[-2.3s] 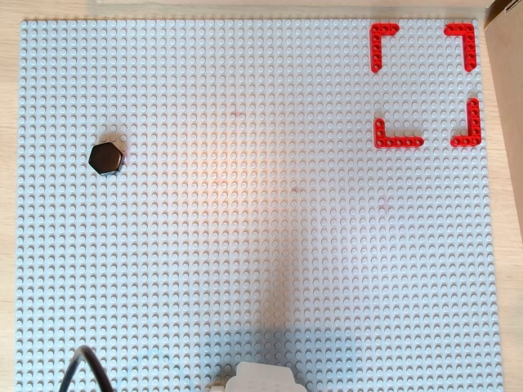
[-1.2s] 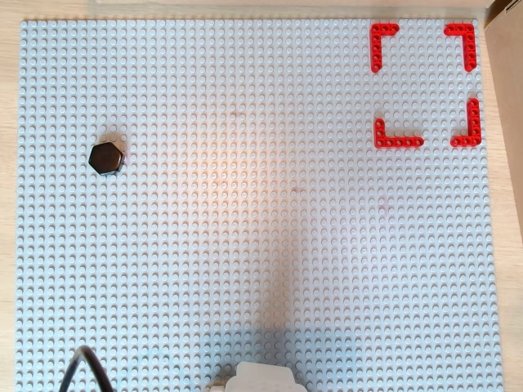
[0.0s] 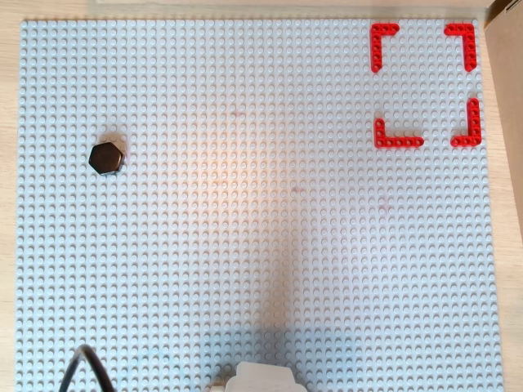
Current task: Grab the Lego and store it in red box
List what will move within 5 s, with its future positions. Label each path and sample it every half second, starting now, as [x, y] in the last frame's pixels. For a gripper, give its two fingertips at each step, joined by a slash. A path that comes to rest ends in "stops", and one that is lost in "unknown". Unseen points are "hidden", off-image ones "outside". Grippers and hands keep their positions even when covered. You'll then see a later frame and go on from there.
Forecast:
white robot gripper: outside outside [193, 372]/[232, 370] [140, 307]/[191, 289] [115, 222]/[172, 196] [107, 176]/[164, 151] [101, 143]/[156, 121] [98, 143]/[146, 123] [94, 146]/[136, 127] [94, 160]/[133, 141] [95, 170]/[133, 150]

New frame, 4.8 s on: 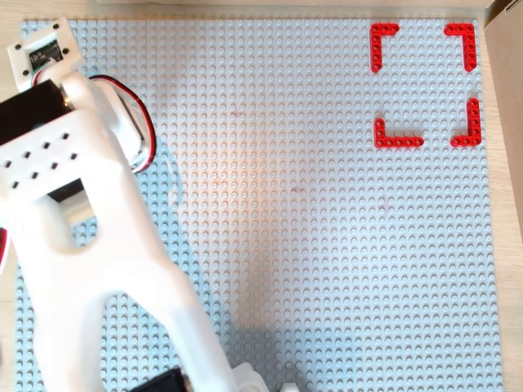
black hexagonal Lego piece: hidden hidden hidden hidden [105, 160] [100, 167] hidden hidden hidden hidden [435, 86]
white robot gripper: [99, 169]/[137, 150] [89, 171]/[126, 150] [89, 171]/[126, 150] [90, 172]/[127, 154] [89, 171]/[124, 154] [75, 169]/[107, 153] [64, 141]/[101, 126] [200, 102]/[244, 98] [384, 70]/[427, 84] [411, 47]/[450, 63] [418, 75]/[452, 91]

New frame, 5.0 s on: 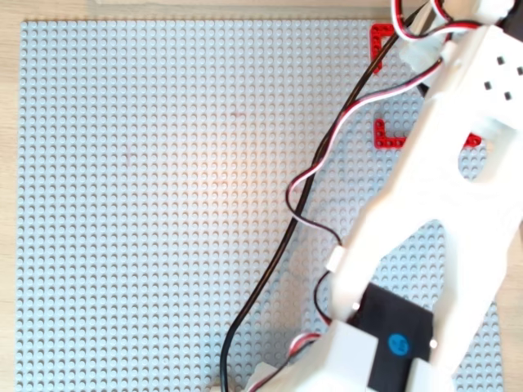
black hexagonal Lego piece: [435, 86] [422, 119] stops
white robot gripper: [418, 75]/[452, 91] [407, 107]/[441, 123] [411, 105]/[449, 122] [424, 82]/[465, 101] [362, 119]/[409, 133] [299, 181]/[351, 190] [238, 275]/[293, 278] [199, 336]/[250, 332] outside outside outside

